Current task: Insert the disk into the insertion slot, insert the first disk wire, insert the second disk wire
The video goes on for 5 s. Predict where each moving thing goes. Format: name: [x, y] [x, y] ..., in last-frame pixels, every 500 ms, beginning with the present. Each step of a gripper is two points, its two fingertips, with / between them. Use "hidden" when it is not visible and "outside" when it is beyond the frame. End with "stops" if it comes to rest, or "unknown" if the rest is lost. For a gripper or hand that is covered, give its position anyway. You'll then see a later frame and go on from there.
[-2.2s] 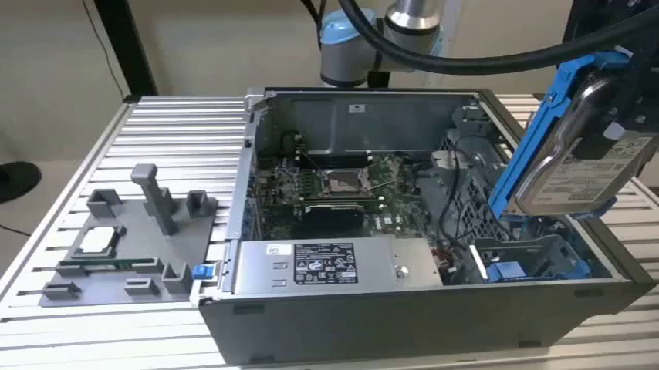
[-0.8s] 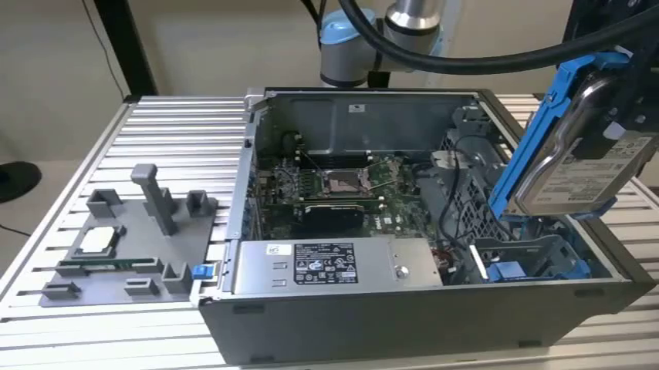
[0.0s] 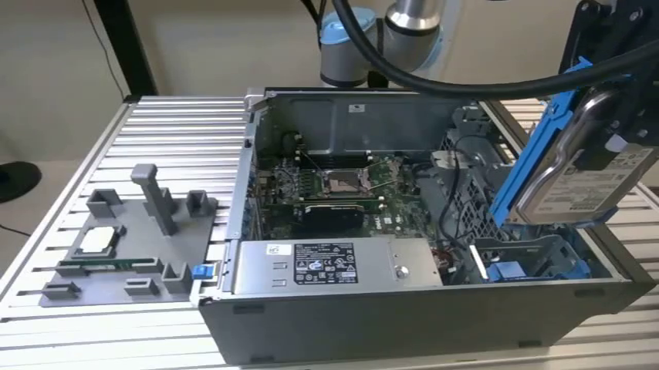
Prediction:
hard disk in blue caddy: [588, 151] [586, 161] [584, 172] [581, 180] [578, 188] [575, 196] [571, 199] [567, 200] [563, 200] [559, 202] [556, 207]
gripper: [575, 155]/[575, 155] [577, 167]/[577, 167] [574, 177]/[574, 177] [570, 184]/[570, 184] [569, 191]/[569, 191] [567, 198]/[567, 198] [563, 203]/[563, 203] [558, 201]/[558, 201] [552, 200]/[552, 200] [548, 202]/[548, 202] [544, 206]/[544, 206]

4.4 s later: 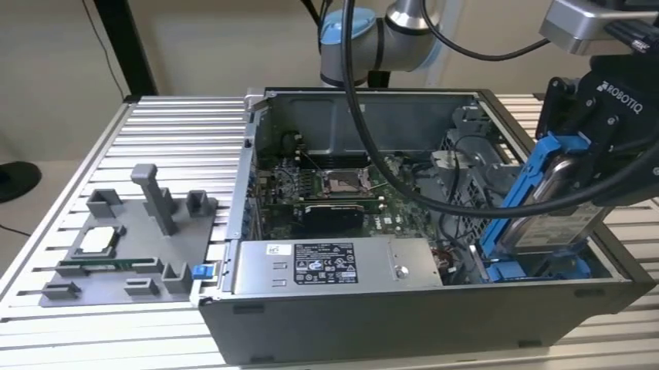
hard disk in blue caddy: [560, 200] [557, 206] [553, 212] [550, 218] [539, 235] [528, 253] [517, 270] [509, 284] stops
gripper: [549, 201]/[549, 201] [544, 205]/[544, 205] [540, 210]/[540, 210] [536, 216]/[536, 216] [531, 207]/[544, 224] [521, 180]/[567, 244] [522, 180]/[569, 244] [526, 178]/[574, 242] [532, 172]/[581, 236] [535, 172]/[585, 235] [531, 175]/[588, 238]

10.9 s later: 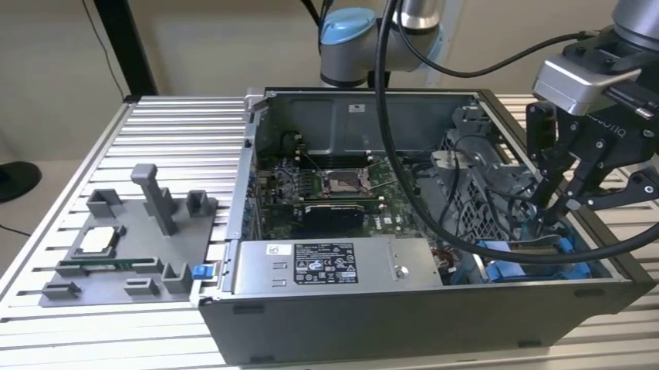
gripper: [522, 172]/[588, 229] [522, 172]/[588, 229] [546, 206]/[546, 206] [546, 206]/[546, 206] [547, 207]/[547, 207] [548, 209]/[548, 209] [548, 210]/[548, 210] [548, 212]/[548, 212] [546, 213]/[546, 213] [541, 215]/[541, 215] [537, 218]/[537, 218]

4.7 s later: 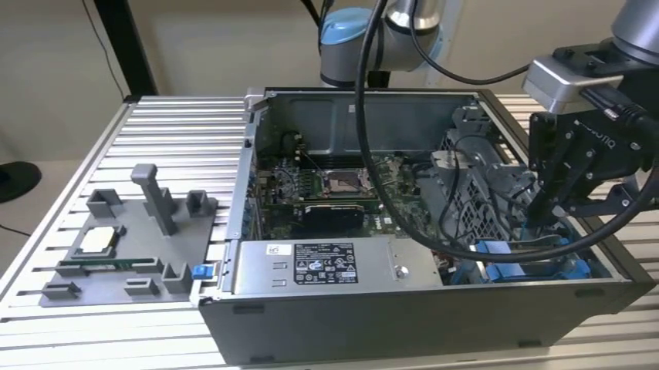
gripper: [539, 216]/[539, 216] [536, 220]/[536, 220] [535, 222]/[535, 222] [538, 222]/[538, 222] [549, 222]/[549, 222] [551, 223]/[551, 223] [552, 225]/[552, 225] [553, 228]/[553, 228] stops

